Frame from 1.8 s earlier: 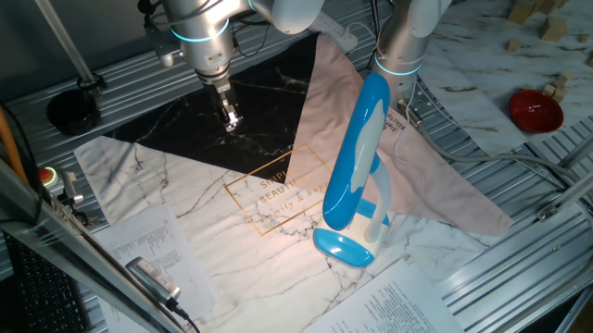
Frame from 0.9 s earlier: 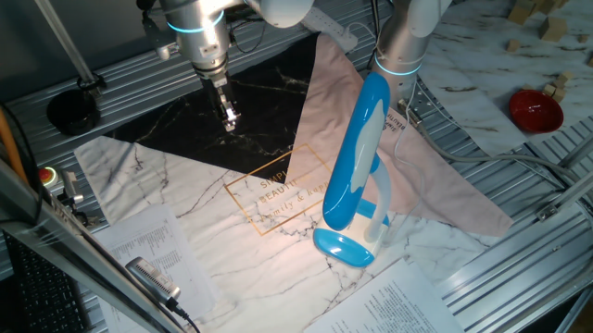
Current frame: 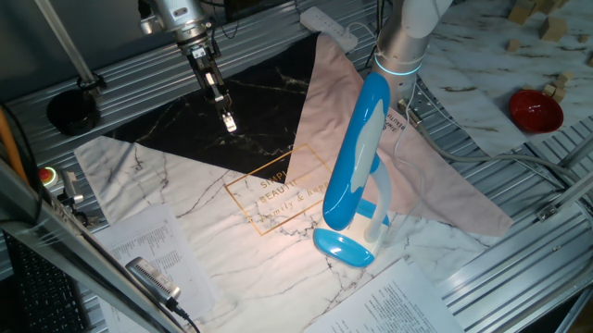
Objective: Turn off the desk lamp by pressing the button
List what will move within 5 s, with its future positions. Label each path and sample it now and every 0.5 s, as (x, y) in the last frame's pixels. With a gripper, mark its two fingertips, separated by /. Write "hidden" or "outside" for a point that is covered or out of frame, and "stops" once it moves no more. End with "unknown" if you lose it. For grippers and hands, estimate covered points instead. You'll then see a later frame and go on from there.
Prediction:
gripper: (233, 130)/(233, 130) (242, 150)/(242, 150) (250, 170)/(250, 170) (262, 187)/(262, 187) (274, 200)/(274, 200) (275, 200)/(275, 200) (276, 199)/(276, 199) (276, 198)/(276, 198) (272, 197)/(272, 197) (286, 196)/(286, 196) (301, 196)/(301, 196)

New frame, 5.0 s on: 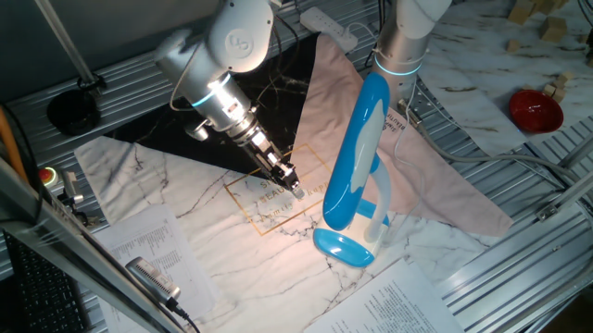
gripper: (301, 197)/(301, 197) (304, 211)/(304, 211) (310, 216)/(310, 216) (312, 217)/(312, 217) (312, 217)/(312, 217) (312, 215)/(312, 215) (316, 215)/(316, 215) (323, 214)/(323, 214) (332, 212)/(332, 212) stops

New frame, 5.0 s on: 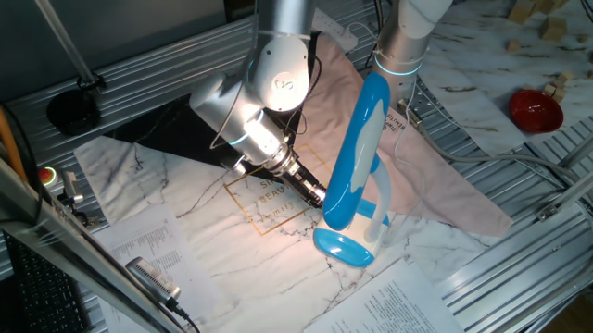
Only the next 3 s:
gripper: (334, 214)/(334, 214) (335, 214)/(335, 214) (332, 209)/(332, 209) (319, 196)/(319, 196) (297, 190)/(297, 190) (280, 185)/(280, 185) (272, 185)/(272, 185)

